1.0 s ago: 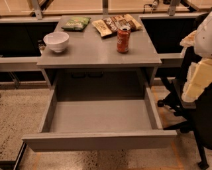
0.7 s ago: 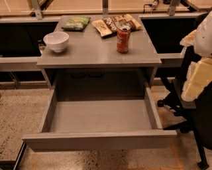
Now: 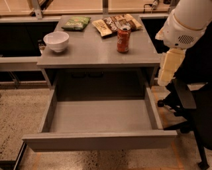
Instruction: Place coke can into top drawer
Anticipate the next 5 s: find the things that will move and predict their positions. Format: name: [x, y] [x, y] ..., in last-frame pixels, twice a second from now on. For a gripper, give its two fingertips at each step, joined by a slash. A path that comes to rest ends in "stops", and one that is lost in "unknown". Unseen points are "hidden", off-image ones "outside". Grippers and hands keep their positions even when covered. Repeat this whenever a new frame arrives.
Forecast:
red coke can: [124, 39] [124, 39] [124, 39] [124, 39] [124, 39] [124, 39] [124, 39] [122, 39] [119, 39] [122, 41] [124, 43]
robot gripper: [162, 84]/[156, 38] [151, 71]/[150, 36] [146, 62]/[146, 31] [143, 64]/[149, 36] [138, 58]/[154, 35] [135, 51]/[153, 31] [127, 44]/[143, 28] [115, 45]/[127, 29] [108, 47]/[119, 31] [112, 47]/[121, 34] [117, 46]/[123, 37]

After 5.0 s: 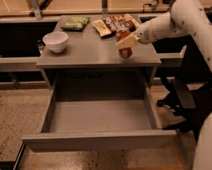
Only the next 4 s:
red coke can: [124, 43] [120, 59] [117, 75] [114, 87] [111, 90] [109, 94] [107, 98] [104, 104] [98, 112]
robot gripper: [117, 46]/[123, 37] [113, 63]/[119, 53] [109, 79]/[115, 69] [106, 92]/[112, 81] [104, 95]/[110, 84] [102, 99]/[108, 87] [101, 104]/[107, 90] [98, 110]/[103, 95] [91, 116]/[97, 101]

